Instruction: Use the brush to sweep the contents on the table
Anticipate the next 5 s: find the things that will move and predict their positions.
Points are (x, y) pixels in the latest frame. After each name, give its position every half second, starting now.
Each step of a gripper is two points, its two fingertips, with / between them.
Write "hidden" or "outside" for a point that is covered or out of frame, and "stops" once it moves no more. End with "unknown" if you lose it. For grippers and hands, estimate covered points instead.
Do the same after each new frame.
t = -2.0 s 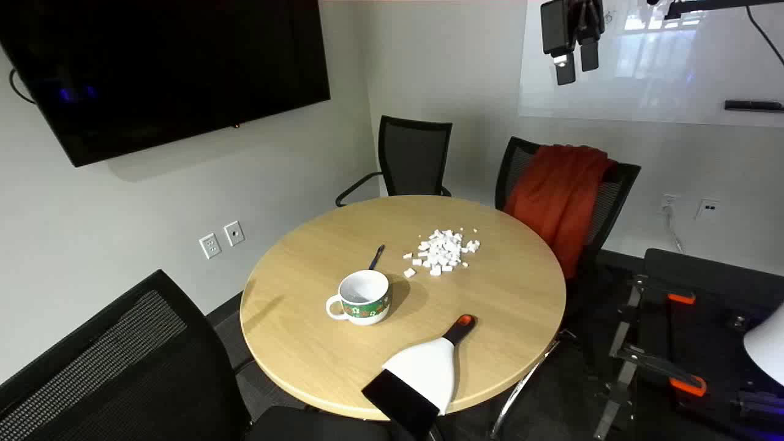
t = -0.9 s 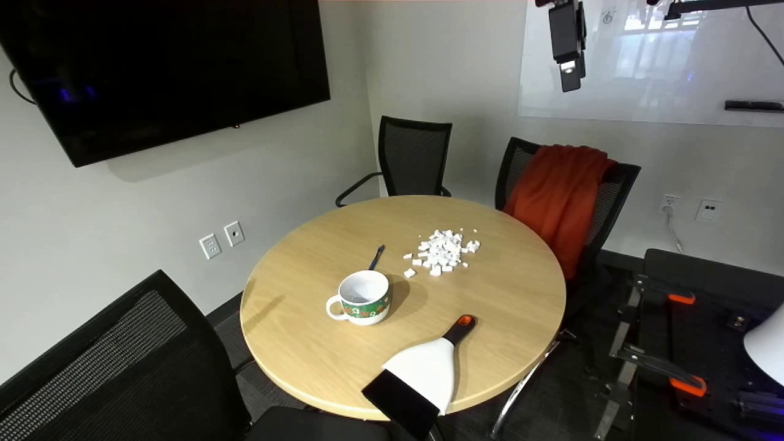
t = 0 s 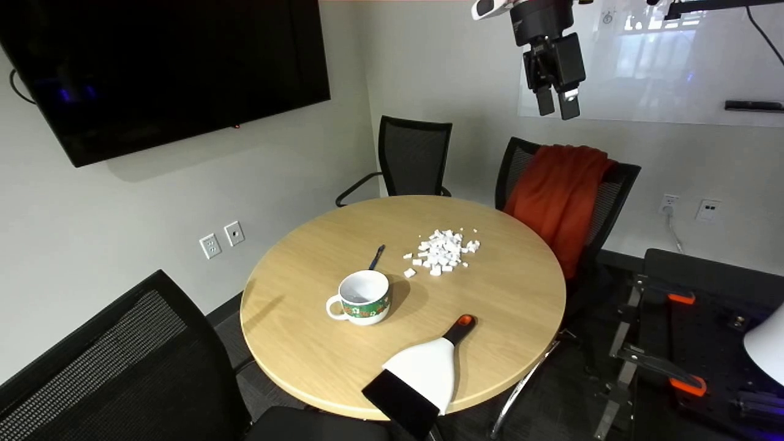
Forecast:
gripper: (545, 115)/(567, 118) (515, 141)/(552, 140) (500, 146)/(540, 149) (473, 152)/(513, 163) (472, 180)/(516, 188) (473, 188)/(517, 196) (464, 234)/(507, 245) (461, 271)/(504, 282) (455, 271)/(497, 284) (429, 274)/(468, 290) (440, 289)/(476, 304)

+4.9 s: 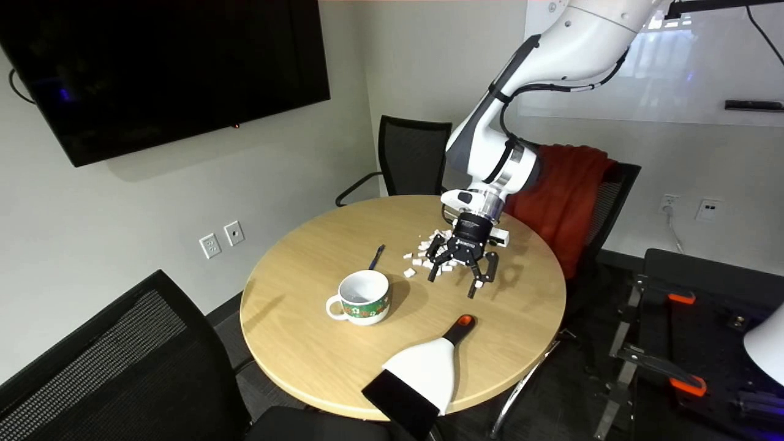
gripper: (432, 281)/(468, 297) (444, 294)/(481, 309) (435, 301)/(471, 318) (436, 314)/(472, 331) (443, 327)/(481, 344) (439, 330)/(476, 349) (441, 335)/(477, 355) (429, 338)/(464, 358) (423, 340)/(456, 359) (427, 344)/(460, 362) (429, 342)/(464, 360)

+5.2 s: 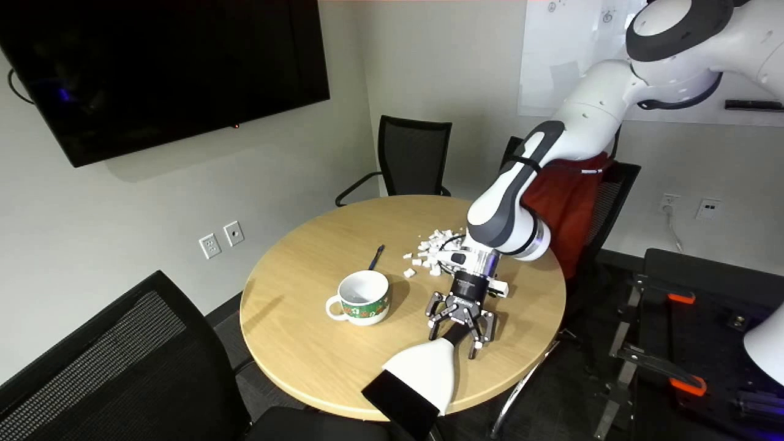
white hand brush with black bristles: (420, 375) (420, 375) (420, 375) (420, 375) (424, 378) (424, 380) (412, 354) (415, 314) (429, 278) (441, 262) (439, 250)
gripper: (433, 340)/(469, 358) (443, 335)/(480, 352) (443, 331)/(480, 349) (440, 332)/(476, 351) (442, 340)/(465, 352) (445, 343)/(459, 351) (436, 320)/(450, 328) (441, 278)/(454, 287) (456, 243)/(469, 251) (468, 233)/(481, 240) (465, 221)/(477, 228)

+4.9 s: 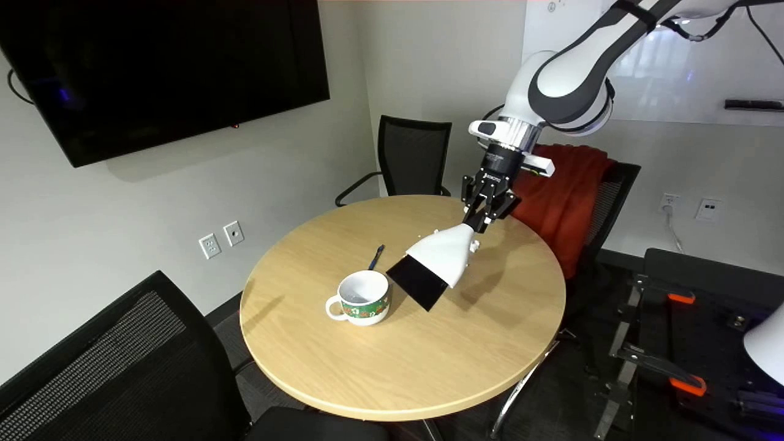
white hand brush with black bristles: (440, 255) (437, 219) (450, 200) (435, 217) (420, 234) (418, 236) (416, 239) (413, 241) (412, 246) (420, 243) (435, 234)
gripper: (466, 225)/(478, 232) (465, 193)/(474, 200) (477, 174)/(485, 180) (472, 187)/(481, 193) (445, 204)/(453, 211) (444, 206)/(452, 213) (439, 209)/(447, 216) (433, 210)/(441, 217) (431, 216)/(439, 222) (438, 213)/(446, 220) (451, 206)/(459, 212)

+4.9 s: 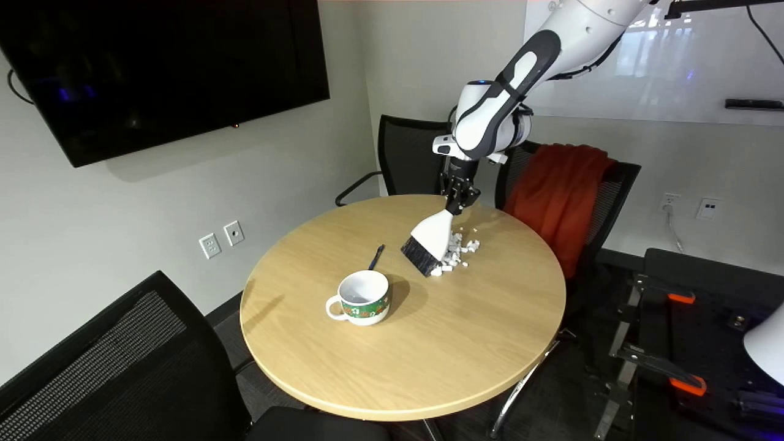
white hand brush with black bristles: (432, 235) (454, 225) (462, 221) (452, 224) (441, 227) (451, 226) (467, 223) (486, 216) (472, 207) (444, 192) (433, 196)
pile of small white foam pieces: (446, 250) (459, 246) (468, 243) (471, 241) stops
gripper: (449, 207)/(457, 213) (469, 199)/(478, 204) (487, 186)/(495, 190) (478, 180)/(487, 185) (457, 187)/(467, 191) (449, 211)/(459, 215) (462, 209)/(473, 213) (491, 183)/(502, 186) (486, 177)/(496, 181) (463, 165)/(468, 171) (453, 174)/(456, 181)

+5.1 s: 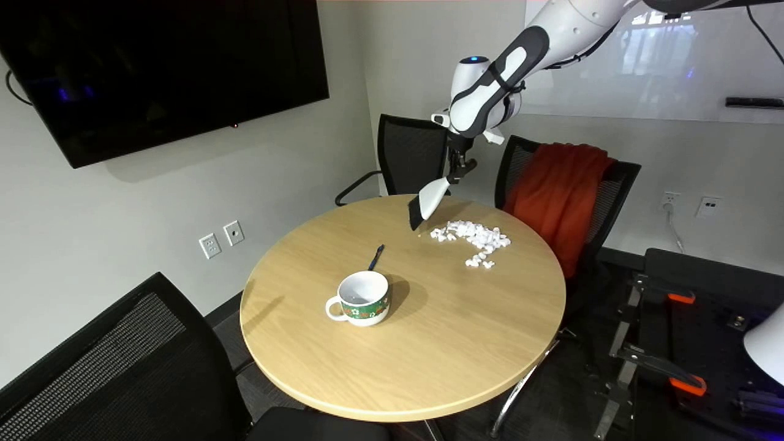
white hand brush with black bristles: (432, 197) (431, 208) (439, 207) (449, 207) (464, 207) (476, 203) (460, 201) (436, 214) (419, 224) (419, 231) (421, 238)
pile of small white foam pieces: (475, 239) (475, 239) (476, 239) (478, 239) (483, 239) (490, 240) stops
gripper: (452, 175)/(455, 182) (450, 186)/(453, 192) (458, 184)/(460, 190) (466, 187)/(468, 192) (480, 182)/(483, 187) (497, 177)/(501, 182) (475, 171)/(481, 175) (441, 188)/(449, 192) (437, 193)/(446, 198) (436, 206)/(446, 210) (442, 218)/(450, 222)

